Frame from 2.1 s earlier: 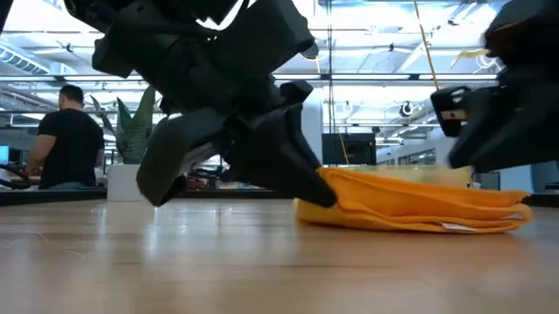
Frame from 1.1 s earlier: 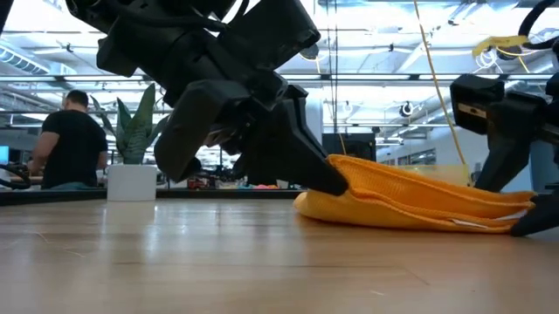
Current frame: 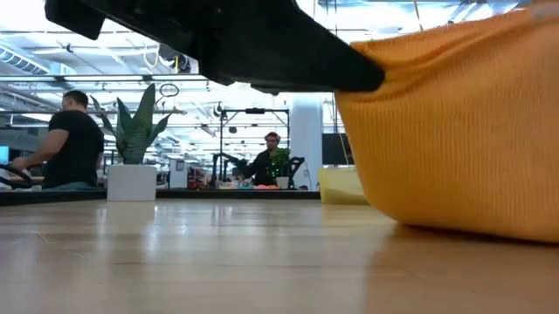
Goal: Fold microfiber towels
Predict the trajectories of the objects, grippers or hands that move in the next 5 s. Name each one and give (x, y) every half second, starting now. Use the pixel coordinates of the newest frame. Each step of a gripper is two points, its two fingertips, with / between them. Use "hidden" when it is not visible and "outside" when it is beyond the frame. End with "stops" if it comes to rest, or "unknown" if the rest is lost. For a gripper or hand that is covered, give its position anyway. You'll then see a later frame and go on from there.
orange microfiber towel: (476, 131) (485, 154) (487, 152) (493, 135) (493, 159) (500, 166) (500, 178) (512, 176) (528, 177) (545, 190) (550, 190)
robot's left gripper: (372, 89)/(372, 87) (388, 107)/(389, 106) (387, 96)/(387, 95) (401, 76)/(401, 76) (402, 114)/(403, 113) (404, 103)/(406, 100) (398, 114)/(404, 108) (408, 97)/(412, 94) stops

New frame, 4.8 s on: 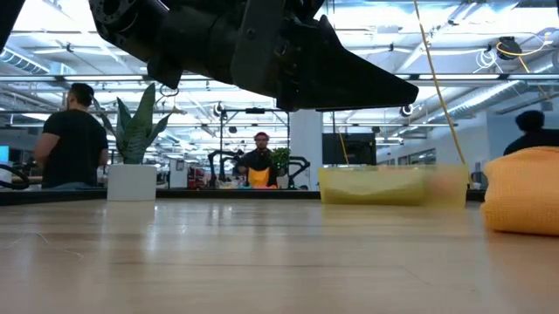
orange microfiber towel: (550, 190) (550, 190) (548, 192) (540, 198) (539, 203) (528, 207) (490, 210) (475, 212) (467, 211) stops
robot's left gripper: (407, 100)/(410, 97) (425, 126)/(431, 128) (423, 144)/(432, 147) (422, 147)/(431, 151) (421, 148)/(430, 152) (422, 148)/(431, 152) (446, 113)/(457, 111) (407, 168)/(416, 172) (382, 206)/(389, 212) (410, 164)/(421, 166) (371, 199)/(381, 205)
robot's right gripper: outside outside (509, 211)/(509, 211) (493, 171)/(493, 171) (490, 183)/(490, 183) (554, 239)/(554, 239) (445, 233)/(445, 233) (472, 155)/(472, 155) (528, 244)/(528, 244) (482, 145)/(482, 145) (519, 231)/(519, 231)

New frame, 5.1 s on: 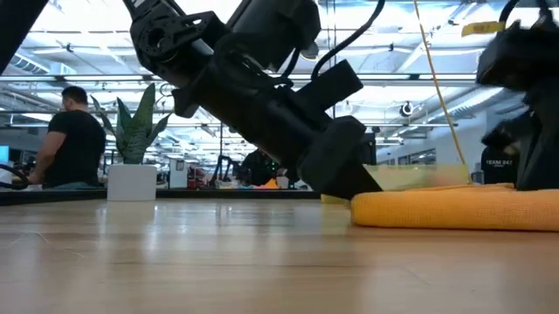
orange microfiber towel: (467, 208) (467, 208) (465, 208) (461, 208) (454, 205) (437, 101) (381, 117) (373, 161) (375, 140) (372, 158) (368, 159)
robot's left gripper: (373, 197)/(383, 202) (377, 192)/(388, 196) (372, 197)/(383, 202) (369, 200)/(380, 204) (353, 183)/(362, 189) (243, 135)/(248, 145) (209, 142)/(213, 154) (209, 143)/(213, 154) (210, 142)/(215, 154) stops
robot's right gripper: (521, 214)/(521, 214) (504, 158)/(475, 163) (475, 237)/(432, 210) (450, 245)/(421, 215) (457, 246)/(455, 245) (403, 86)/(403, 86) (362, 105)/(363, 105) (370, 169)/(370, 169) (366, 134)/(366, 134) (365, 161)/(365, 160) (360, 167)/(360, 167)

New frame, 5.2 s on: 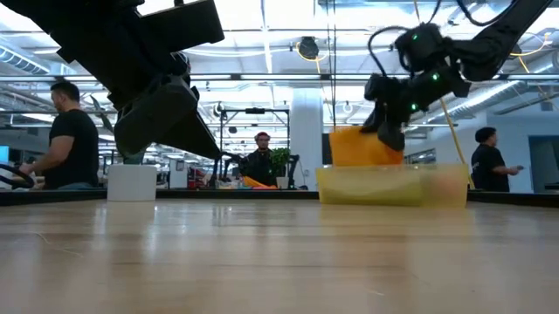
orange microfiber towel: (367, 150) (370, 165) (371, 171) stops
robot's left gripper: (213, 142)/(218, 153) (217, 141)/(222, 152) (217, 141)/(222, 152) (218, 141)/(222, 152) (218, 141)/(223, 152) (218, 143)/(222, 153) (218, 143)/(223, 153) (221, 142)/(226, 152) stops
robot's right gripper: (362, 141)/(362, 140) (367, 165)/(367, 165) (364, 176)/(364, 176) (364, 156)/(365, 156) (364, 173)/(364, 173) (361, 179)/(362, 176) (359, 144)/(363, 143) (388, 190)/(389, 190) (386, 164)/(386, 164) (379, 181)/(379, 181) (379, 174)/(379, 174)

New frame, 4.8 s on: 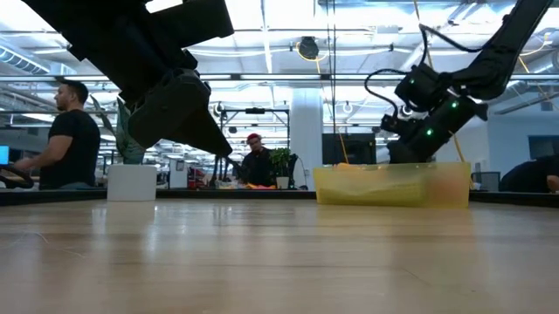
robot's left gripper: (224, 141)/(229, 151) (224, 141)/(229, 151) (224, 140)/(229, 150) (225, 141)/(230, 151) (224, 141)/(230, 151) (225, 141)/(231, 151) (226, 141)/(232, 150) (228, 140)/(235, 150) (229, 140)/(235, 149) (212, 110)/(207, 119) outside
robot's right gripper: (381, 194)/(381, 194) (366, 149)/(366, 149) (349, 178)/(349, 178) (351, 184)/(351, 184) (375, 174)/(375, 174) (384, 166)/(384, 166) (409, 187)/(409, 187) (407, 177)/(407, 177) (390, 117)/(390, 117) (418, 84)/(418, 84) (420, 112)/(420, 112)

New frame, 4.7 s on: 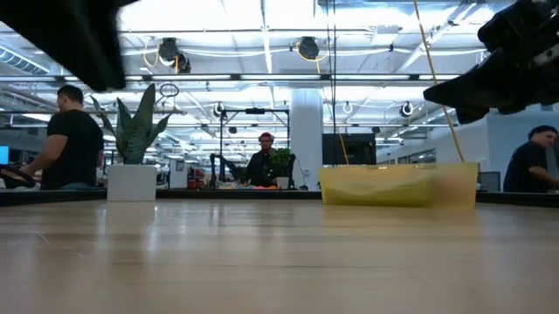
blue microfiber towel: hidden hidden hidden hidden (402, 134) (360, 151) (318, 168) (285, 182) stops
robot's left gripper: (134, 92)/(117, 96) outside outside (163, 89)/(163, 88) outside (233, 57)/(233, 58) (174, 76)/(173, 77) (146, 93)/(144, 93) (148, 95)/(146, 96) stops
robot's right gripper: (423, 108)/(423, 108) (420, 107)/(420, 107) (419, 100)/(419, 100) (435, 100)/(435, 100) (444, 99)/(444, 99) (451, 89)/(449, 90) (472, 175)/(457, 179) (463, 197)/(446, 200) (462, 201)/(445, 204) (467, 227)/(452, 229) (476, 236)/(464, 236)

